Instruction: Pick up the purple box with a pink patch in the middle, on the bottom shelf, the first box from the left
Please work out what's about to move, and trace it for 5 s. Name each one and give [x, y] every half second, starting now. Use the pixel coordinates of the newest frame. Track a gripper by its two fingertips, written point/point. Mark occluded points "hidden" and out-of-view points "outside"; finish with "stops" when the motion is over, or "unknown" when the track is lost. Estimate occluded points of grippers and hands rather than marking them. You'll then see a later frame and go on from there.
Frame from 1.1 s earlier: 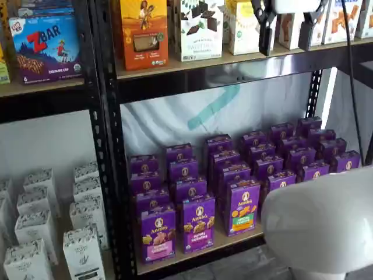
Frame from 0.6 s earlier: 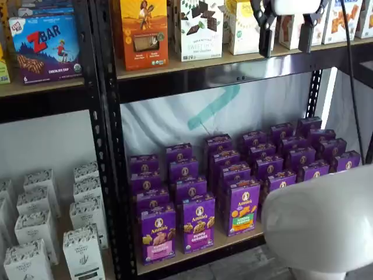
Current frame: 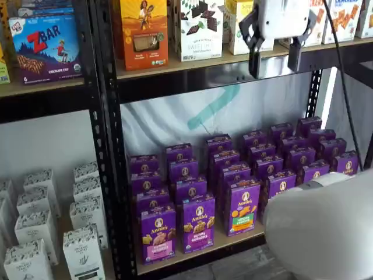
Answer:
robot gripper: [255, 78]/[295, 72] [246, 108]/[283, 100] [240, 141]/[273, 134] [230, 166]/[262, 160] [224, 183]/[254, 179] [217, 200]/[247, 195] [211, 214]/[240, 208] [206, 226]/[236, 220] [199, 233]/[230, 228] [190, 235]/[219, 229] [180, 231]/[208, 225]

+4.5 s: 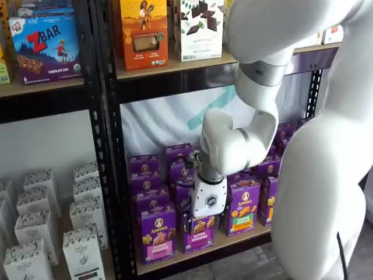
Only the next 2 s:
robot gripper: [190, 235]/[219, 229] [180, 231]/[208, 225] [171, 227]/[199, 221] [165, 224]/[191, 219] [161, 223]/[187, 218]

